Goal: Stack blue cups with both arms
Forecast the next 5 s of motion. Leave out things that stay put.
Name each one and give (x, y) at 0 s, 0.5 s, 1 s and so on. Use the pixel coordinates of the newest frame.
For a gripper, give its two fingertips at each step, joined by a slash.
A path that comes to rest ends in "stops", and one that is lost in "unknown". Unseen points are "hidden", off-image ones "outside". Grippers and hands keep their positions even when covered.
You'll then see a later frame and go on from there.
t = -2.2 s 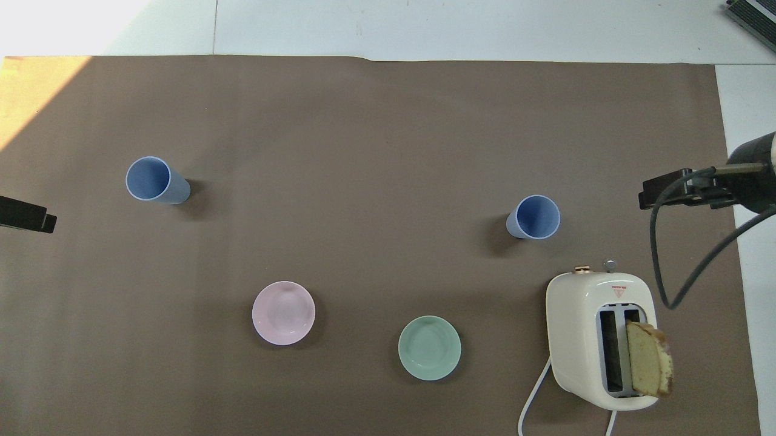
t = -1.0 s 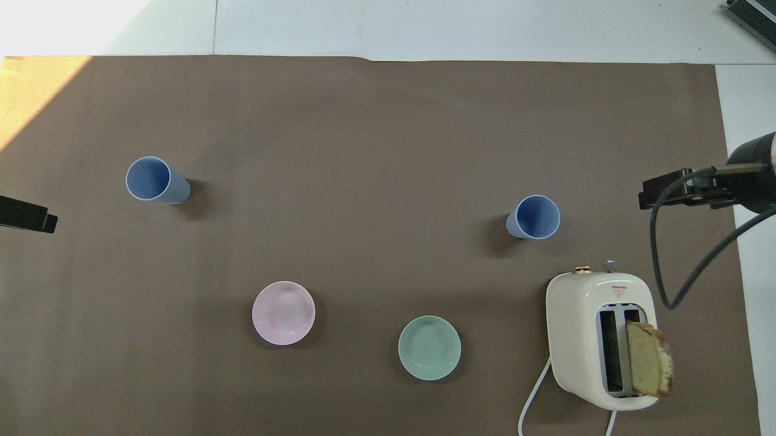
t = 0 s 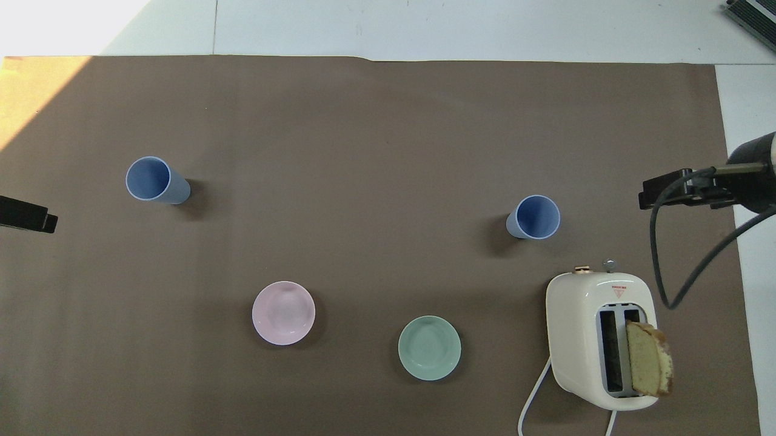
robot's left gripper: (46, 222)/outside (46, 222)/outside (46, 222)/outside (46, 222)/outside (47, 223)/outside (57, 208)/outside (74, 182)/(13, 177) (97, 168)/(42, 164) (132, 170)/(84, 168) (144, 186)/(113, 187) (138, 186)/(136, 186)

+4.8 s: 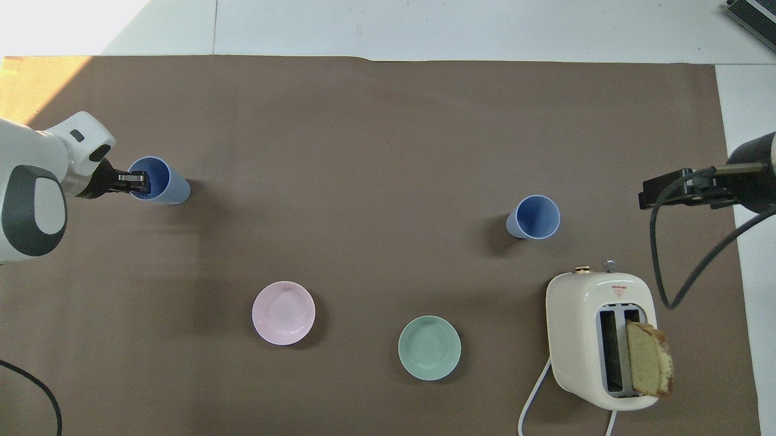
blue cup: (156, 180) (159, 188) (247, 198) (349, 218) (369, 227) stops
robot's left gripper: (146, 186)/(129, 187) (135, 186)/(133, 186) (236, 197)/(234, 197) (334, 219)/(332, 219) (351, 227)/(345, 227) (361, 213)/(318, 217) (240, 195)/(187, 195) (103, 187)/(39, 181) (59, 192)/outside stops
robot's right gripper: (710, 200)/(644, 201) (710, 200)/(644, 201) (710, 200)/(644, 201) (710, 200)/(644, 201) (710, 200)/(644, 201) (713, 200)/(646, 200) (661, 188)/(602, 191) (587, 187)/(540, 191) (580, 206)/(536, 209) (561, 211)/(536, 212) (555, 203)/(553, 203)

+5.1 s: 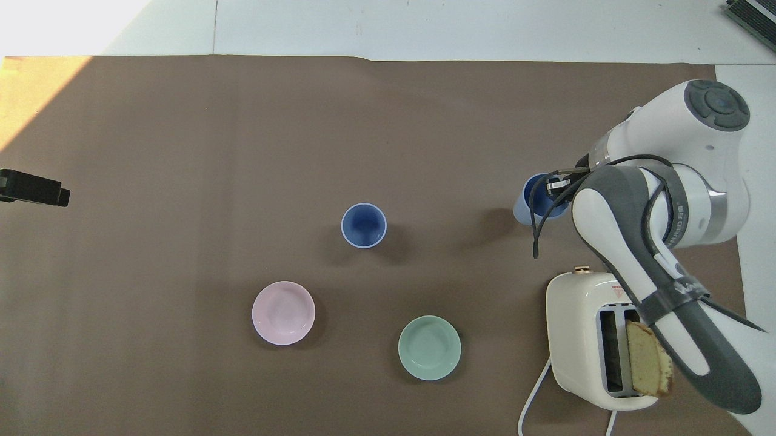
blue cup: (541, 199) (482, 187) (379, 217) (362, 207) (365, 203) (364, 213) (363, 223) stops
robot's right gripper: (557, 199)/(556, 199) (501, 190)/(499, 190) (393, 223)/(391, 223) (386, 204)/(384, 204) (393, 209)/(391, 209) (389, 216)/(388, 216) (391, 218)/(385, 218) (415, 215)/(369, 215) (535, 167)/(476, 173) (652, 167)/(584, 172) (644, 177)/(581, 183)

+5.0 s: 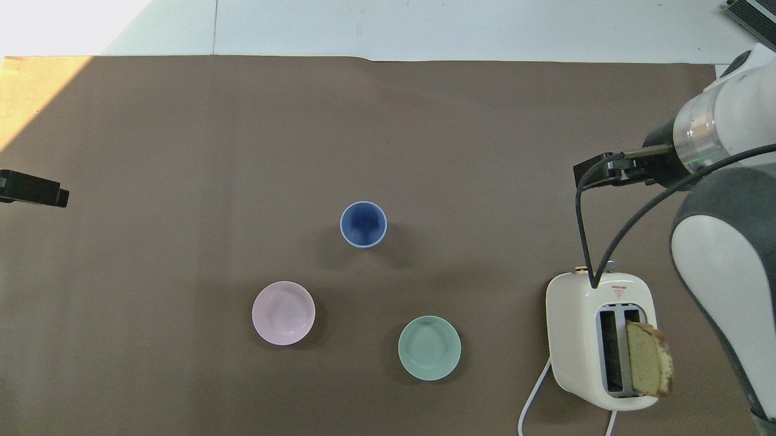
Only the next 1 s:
robot's right gripper: (644, 177)/(581, 183) (655, 176)/(592, 182) (662, 174)/(599, 181)

